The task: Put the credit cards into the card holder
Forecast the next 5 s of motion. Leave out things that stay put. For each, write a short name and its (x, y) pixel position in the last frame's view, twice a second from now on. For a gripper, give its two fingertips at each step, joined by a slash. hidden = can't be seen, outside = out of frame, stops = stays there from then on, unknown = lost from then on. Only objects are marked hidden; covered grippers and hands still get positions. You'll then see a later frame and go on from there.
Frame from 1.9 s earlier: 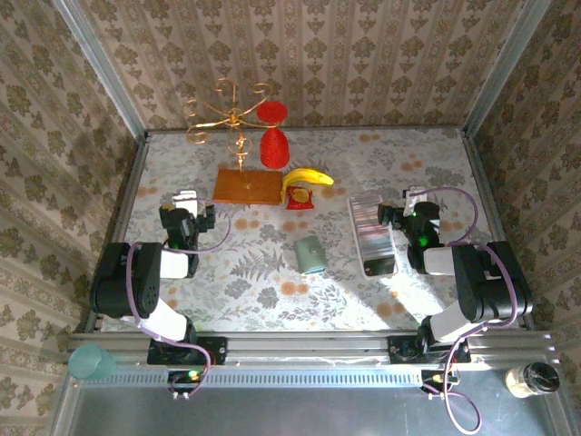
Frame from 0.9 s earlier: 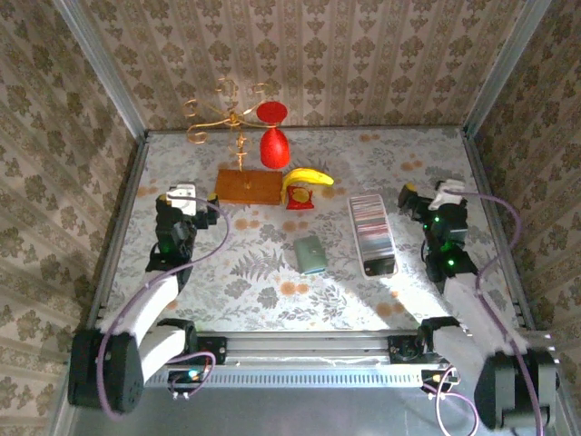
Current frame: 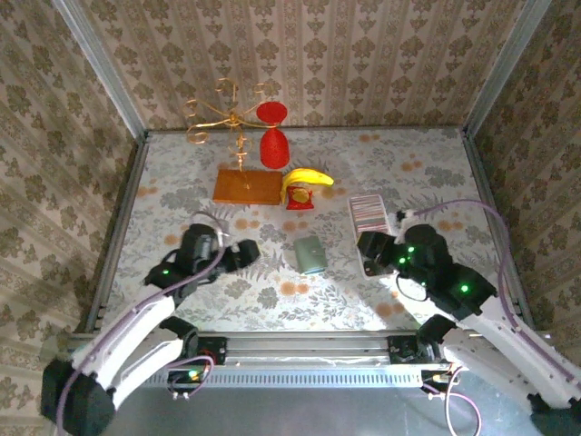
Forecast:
green card holder: (310, 255) (310, 255) (310, 255) (311, 255) (312, 255) (313, 255) (311, 253) (305, 248) (299, 244) stops
robot's left gripper: (233, 256)/(256, 248) (271, 265)/(287, 261) (277, 261)/(287, 256) (284, 261)/(293, 257) (295, 263)/(303, 260) (301, 262)/(308, 258) (308, 254)/(309, 254) (292, 245)/(293, 245) (285, 245)/(285, 245) stops
robot's right gripper: (361, 235)/(373, 239) (327, 252)/(328, 252) (319, 249)/(319, 249) (320, 252)/(320, 252) (322, 252)/(322, 252) (323, 251)/(323, 251) (328, 255)/(329, 255) (310, 241)/(322, 243) (301, 246)/(315, 247) (299, 246)/(314, 248) (315, 248)/(325, 250)

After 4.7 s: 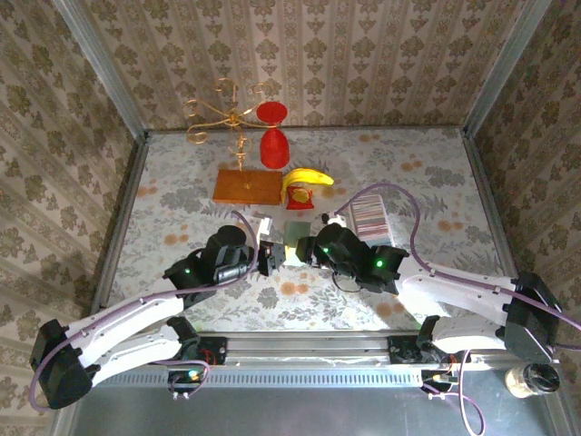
green card holder: (297, 243) (294, 243) (293, 248) (294, 248) (296, 260) (295, 270) (290, 273) (286, 276) (290, 278) (295, 278) (298, 279)
robot's left gripper: (287, 247)/(288, 247) (284, 247)/(285, 247) (284, 252)/(284, 252) (284, 251)/(284, 251) (285, 257)/(286, 257) (285, 277)/(292, 276) (273, 274)/(289, 271) (273, 272)/(285, 269) (275, 271)/(282, 269) (279, 270)/(281, 270) (285, 269)/(286, 269)
robot's right gripper: (302, 245)/(314, 247) (327, 251)/(338, 253) (311, 249)/(326, 251) (310, 246)/(317, 247) (315, 252)/(315, 252) (314, 268)/(314, 268) (306, 268)/(306, 268) (301, 267)/(301, 267) (313, 270)/(313, 270) (317, 272)/(317, 272) (322, 275)/(322, 275)

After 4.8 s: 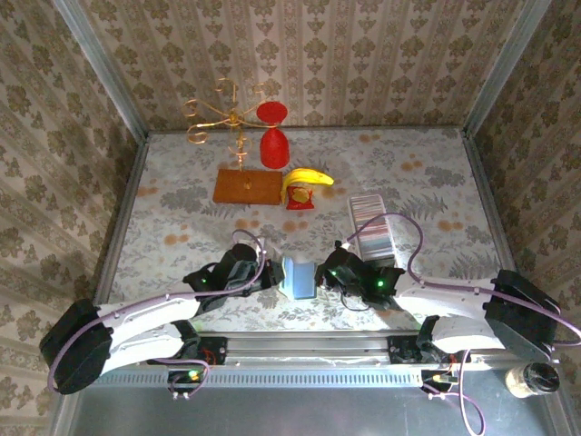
robot's left gripper: (282, 270)/(285, 270) (283, 270)/(283, 270) (276, 277)/(276, 277) (275, 278)/(275, 278) (276, 278)/(276, 278) (275, 280)/(275, 280) (273, 283)/(276, 282) (260, 285)/(271, 281) (246, 284)/(258, 278) (248, 283)/(252, 282) (253, 284)/(257, 283)
robot's right gripper: (319, 273)/(319, 273) (329, 277)/(330, 277) (322, 273)/(332, 275) (302, 287)/(313, 288) (304, 290)/(315, 292) (298, 288)/(309, 290) (287, 285)/(297, 288) (280, 283)/(290, 286) (277, 283)/(285, 286) (268, 280)/(276, 283) (254, 272)/(262, 275)

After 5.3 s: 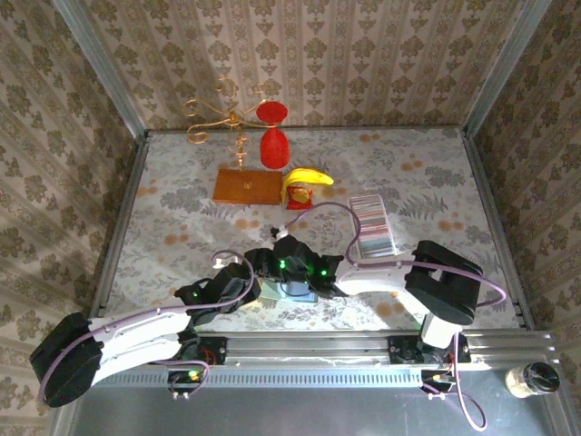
robot's left gripper: (254, 285)/(257, 284) (258, 286)/(261, 285) (252, 284)/(258, 283) (247, 270)/(259, 268) (252, 273)/(264, 272) (252, 273)/(265, 272) (253, 272)/(265, 271) stops
robot's right gripper: (244, 261)/(253, 265) (288, 247)/(303, 249) (343, 263)/(356, 233) (385, 271)/(381, 236) (376, 266)/(368, 233) (378, 269)/(369, 237) (379, 266)/(369, 235) (380, 268)/(368, 237) (379, 261)/(369, 235) (380, 259)/(375, 246) (379, 256)/(379, 255)

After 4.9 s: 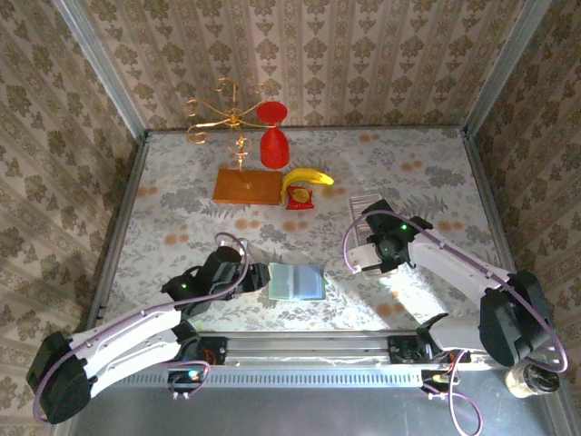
black credit card: (380, 263) (379, 262) (364, 259) (327, 262) (310, 272) (303, 277) (300, 279) (297, 280) (295, 282) (293, 283) (291, 284)
robot's left gripper: (257, 272)/(268, 270) (257, 272)/(268, 271) (267, 270)/(269, 270) (276, 271)/(276, 271) (279, 275)/(279, 275) (277, 285)/(277, 285) stops
robot's right gripper: (379, 257)/(378, 254) (381, 255)/(381, 255) (363, 240)/(363, 240) (328, 271)/(328, 271) (310, 272)/(310, 272) (305, 277)/(305, 277) (303, 277)/(303, 277) (302, 279)/(302, 279) (299, 282)/(299, 282) (296, 283)/(297, 283) (298, 285)/(303, 286)

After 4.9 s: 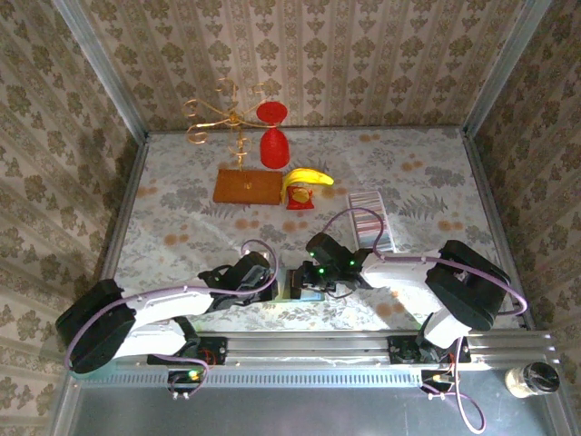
robot's left gripper: (276, 287)/(276, 287) (276, 287)/(276, 287) (276, 286)/(279, 286) (263, 293)/(264, 292) (265, 292)/(266, 292) (269, 291)/(270, 291) (274, 288)/(274, 288) (268, 281)/(274, 280) (273, 283)/(276, 282) (276, 284)/(278, 283) (277, 283)/(279, 282)
robot's right gripper: (296, 284)/(302, 286) (295, 285)/(299, 286) (296, 286)/(298, 286) (295, 285)/(297, 286) (291, 286)/(296, 286) (290, 284)/(296, 284) (293, 272)/(305, 272) (307, 280)/(320, 280) (309, 284)/(323, 284) (300, 282)/(315, 283) (293, 278)/(306, 280)

